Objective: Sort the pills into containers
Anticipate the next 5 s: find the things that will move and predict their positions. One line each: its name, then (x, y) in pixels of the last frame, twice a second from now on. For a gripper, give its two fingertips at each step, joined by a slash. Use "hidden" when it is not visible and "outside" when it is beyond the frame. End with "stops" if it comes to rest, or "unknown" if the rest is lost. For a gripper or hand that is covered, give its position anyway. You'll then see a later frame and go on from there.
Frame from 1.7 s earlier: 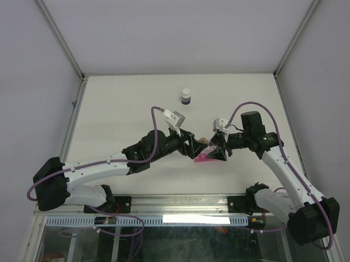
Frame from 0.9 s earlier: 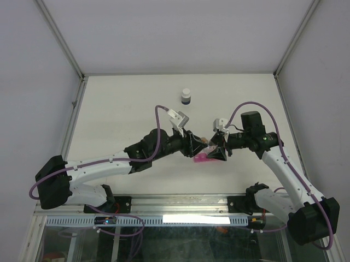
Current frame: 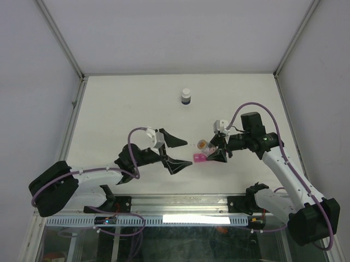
robot's left gripper: (187, 143)/(192, 161) (187, 134)/(198, 144) (194, 136)/(206, 143) (200, 140)/(207, 145) (203, 144)/(206, 150) (193, 139)/(198, 159) (180, 142)/(186, 157) (184, 145)/(190, 157) (184, 140)/(194, 151) (187, 133)/(198, 143) (197, 137)/(206, 144)

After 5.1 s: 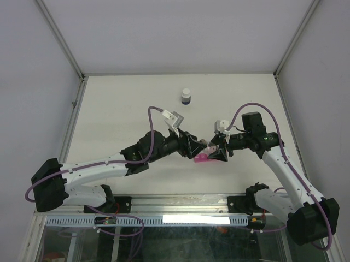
robot's left gripper: (198, 138)/(206, 145) (202, 144)/(206, 148) (201, 136)/(203, 157) (181, 142)/(186, 156) (191, 135)/(204, 143) (198, 139)/(206, 146) (204, 145)/(206, 147) (196, 137)/(202, 159) (191, 143)/(200, 154) (198, 144)/(206, 150) (202, 147)/(205, 151)

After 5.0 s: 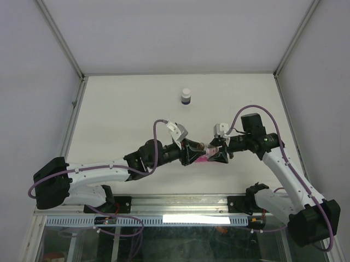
clear pill bottle with orange cap: (208, 149) (207, 149) (208, 149) (208, 149) (204, 147) (180, 132) (155, 115) (149, 110) stops
robot's left gripper: (202, 147)/(205, 151) (189, 139)/(200, 155) (194, 140)/(204, 148) (201, 145)/(205, 148) (198, 143)/(202, 146) (174, 131)/(179, 133) (148, 111)/(154, 112) (144, 103)/(152, 104) (146, 98)/(160, 99) (175, 143)/(181, 157) (187, 150)/(191, 167)
robot's right gripper: (207, 158)/(206, 148) (206, 158)/(206, 148) (206, 158)/(206, 148) (206, 158)/(206, 148) (207, 162)/(206, 142) (209, 157)/(211, 137) (209, 153)/(212, 134) (209, 152)/(213, 133) (209, 151)/(213, 133) (207, 135)/(213, 125) (210, 132)/(211, 131)

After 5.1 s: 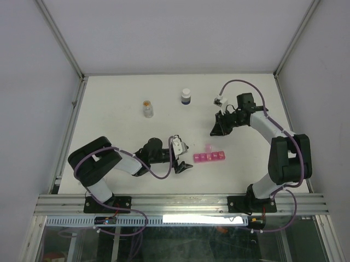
robot's left gripper: (189, 148)/(193, 165) (195, 147)/(198, 161) (198, 153)/(200, 162) (199, 155)/(200, 161) (199, 155)/(200, 161) (199, 155)/(200, 161) (199, 155)/(200, 161) (200, 154)/(201, 160) (199, 154)/(201, 162) (197, 152)/(199, 166) (197, 153)/(199, 163)
robot's right gripper: (210, 134)/(211, 133) (210, 136)/(211, 135) (210, 137)/(211, 136) (209, 142)/(210, 141) (208, 149)/(208, 148) (211, 156)/(211, 155) (210, 151)/(210, 150) (211, 160)/(212, 160) (211, 153)/(211, 152) (211, 152)/(212, 151) (203, 154)/(204, 153)

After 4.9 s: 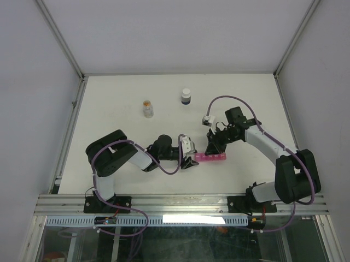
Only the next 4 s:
robot's left gripper: (197, 153)/(199, 163) (197, 155)/(198, 163) (198, 155)/(199, 161) (198, 155)/(199, 161) (199, 154)/(200, 161) (193, 147)/(198, 164) (173, 122)/(183, 135) (153, 107)/(164, 121) (146, 114)/(155, 130)
robot's right gripper: (205, 154)/(205, 153) (198, 155)/(198, 155) (195, 154)/(195, 154) (197, 152)/(197, 152) (198, 155)/(198, 155) (210, 142)/(212, 139) (232, 119)/(251, 106) (253, 107)/(280, 93) (256, 115)/(284, 103)

